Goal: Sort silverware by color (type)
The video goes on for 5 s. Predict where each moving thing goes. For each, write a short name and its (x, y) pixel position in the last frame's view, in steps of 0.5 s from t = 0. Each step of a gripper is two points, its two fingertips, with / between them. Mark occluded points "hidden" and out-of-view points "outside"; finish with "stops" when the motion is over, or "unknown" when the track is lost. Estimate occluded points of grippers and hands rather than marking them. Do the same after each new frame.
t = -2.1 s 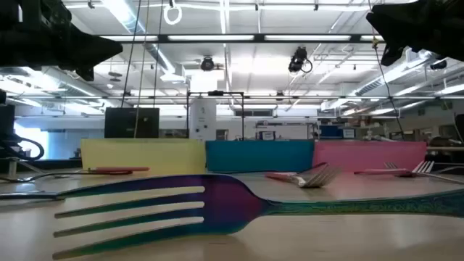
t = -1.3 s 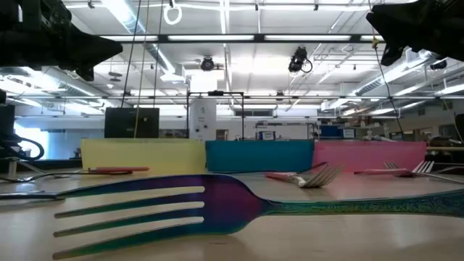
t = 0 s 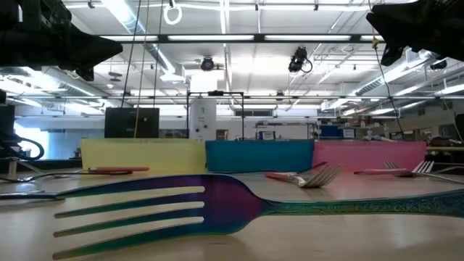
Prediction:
robot's left gripper: (122, 49)/(121, 47) (122, 49)/(121, 47) (122, 49)/(121, 46) (122, 52)/(121, 49) (123, 60)/(122, 58) (123, 62)/(122, 60) (124, 64)/(123, 61) (124, 64)/(123, 62) (124, 48)/(122, 41) (133, 50)/(132, 43) (131, 108)/(134, 103)
robot's right gripper: (372, 11)/(367, 18) (372, 11)/(367, 18) (372, 11)/(367, 18) (371, 9)/(366, 16) (371, 7)/(367, 14) (370, 9)/(366, 16) (371, 8)/(366, 16) (370, 10)/(366, 17) (369, 12)/(365, 19) (370, 2)/(368, 8) (349, 29)/(349, 35)

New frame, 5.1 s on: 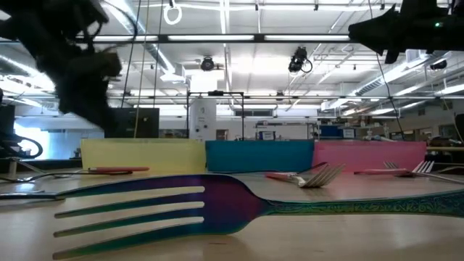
red-handled fork: (105, 171) (105, 171) (105, 171) (106, 171) (120, 153) (141, 124) hidden hidden hidden hidden hidden
robot's left gripper: (108, 134)/(112, 131) (94, 155)/(98, 153) (81, 175)/(85, 174) (80, 179)/(81, 179) (105, 137)/(105, 137) (154, 95)/(154, 95) (143, 139)/(143, 139) (136, 156)/(136, 156) (134, 152)/(134, 152) (142, 110)/(144, 107) (155, 90)/(154, 85)
robot's right gripper: (348, 30)/(348, 36) (348, 31)/(348, 37) (347, 33)/(348, 39) (348, 33)/(348, 39) (348, 33)/(348, 39) (348, 33)/(348, 39) (347, 36)/(347, 42) (346, 37)/(347, 43) (346, 34)/(346, 41) (334, 34)/(333, 41) (294, 64)/(295, 70)

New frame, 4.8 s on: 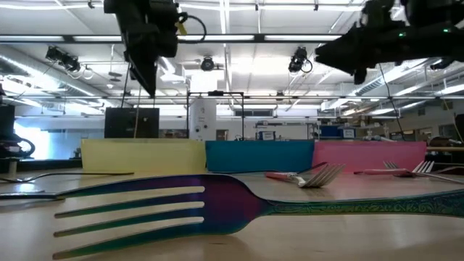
plain metal fork: (271, 170) (271, 170) (271, 170) (271, 170) (273, 170) (274, 160) (269, 128) (266, 106) (267, 128) hidden hidden
robot's left gripper: (153, 94)/(154, 89) (147, 93)/(145, 87) (155, 107)/(152, 101) (169, 105)/(168, 100) (175, 102)/(173, 97) (175, 102)/(173, 97) (173, 103)/(172, 98) (176, 107)/(175, 105) (170, 113)/(172, 113) (174, 110)/(176, 110) (174, 110)/(176, 109)
robot's right gripper: (313, 53)/(313, 60) (273, 85)/(275, 91) (250, 135)/(253, 137) (248, 169)/(251, 169) (251, 180)/(254, 179) (253, 180)/(254, 180) (249, 121)/(249, 122) (255, 103)/(256, 103) (250, 129)/(250, 129) (249, 153)/(249, 153) (251, 156)/(252, 156)

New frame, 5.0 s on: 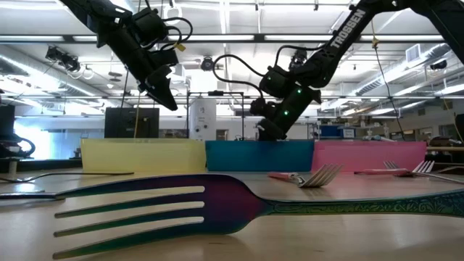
iridescent rainbow fork: (267, 210) (267, 210) (267, 210) (267, 210) (267, 210) (267, 210) (267, 210) (277, 199) (294, 181) (311, 165) (327, 150)
robot's left gripper: (174, 110)/(176, 109) (174, 110)/(176, 111) (179, 108)/(180, 108) (185, 104)/(185, 103) (185, 104)/(186, 102) (185, 104)/(187, 101) (184, 105)/(187, 101) (183, 105)/(186, 102) (181, 107)/(182, 103) stops
robot's right gripper: (251, 156)/(252, 156) (263, 127)/(265, 127) (320, 98)/(322, 101) (324, 70)/(322, 76) (316, 82)/(307, 92) (373, 117)/(350, 131) (372, 125)/(351, 136) (398, 203)/(373, 203) (361, 214)/(358, 214) (321, 150)/(321, 150) (319, 90)/(319, 90)

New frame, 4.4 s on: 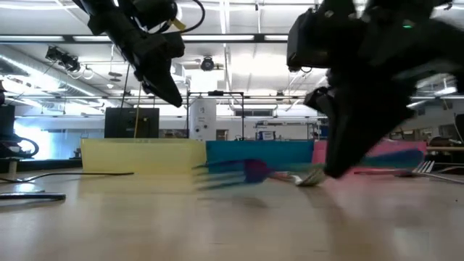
iridescent rainbow fork: (307, 167) (324, 153) (340, 139) (356, 125) hidden hidden hidden hidden hidden hidden hidden
red-handled fork: (301, 178) (296, 176) (292, 175) (287, 174) stops
robot's left gripper: (180, 105)/(181, 102) (181, 104)/(180, 102) (185, 101)/(184, 100) (188, 101)/(189, 101) (184, 103)/(185, 103) (184, 103)/(186, 103) (190, 99)/(191, 98) (195, 94)/(195, 94) stops
robot's right gripper: (331, 170)/(330, 170) (312, 94)/(312, 94) (348, 94)/(348, 94) (360, 126)/(360, 126) (358, 152)/(358, 152) (362, 167)/(363, 167) (357, 143)/(359, 142) (389, 114)/(394, 118) (455, 92)/(461, 98) outside outside

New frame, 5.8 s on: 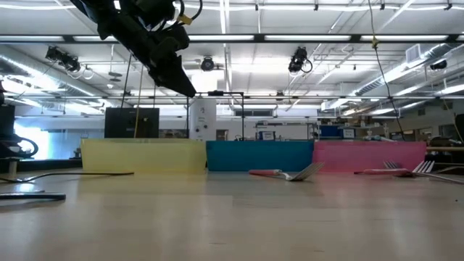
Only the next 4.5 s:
red-handled fork: hidden hidden hidden (312, 85) (271, 52) (260, 53) (252, 61) (250, 64) stops
robot's left gripper: (194, 96)/(195, 93) (193, 96)/(195, 94) (195, 95)/(196, 93) (206, 86)/(209, 78) (248, 82)/(251, 71) (261, 69)/(263, 58) (259, 70)/(260, 66) (259, 70)/(259, 67) stops
robot's right gripper: outside outside outside (300, 77)/(300, 78) (263, 38)/(263, 39) (252, 50)/(252, 51) (247, 51)/(247, 52) stops

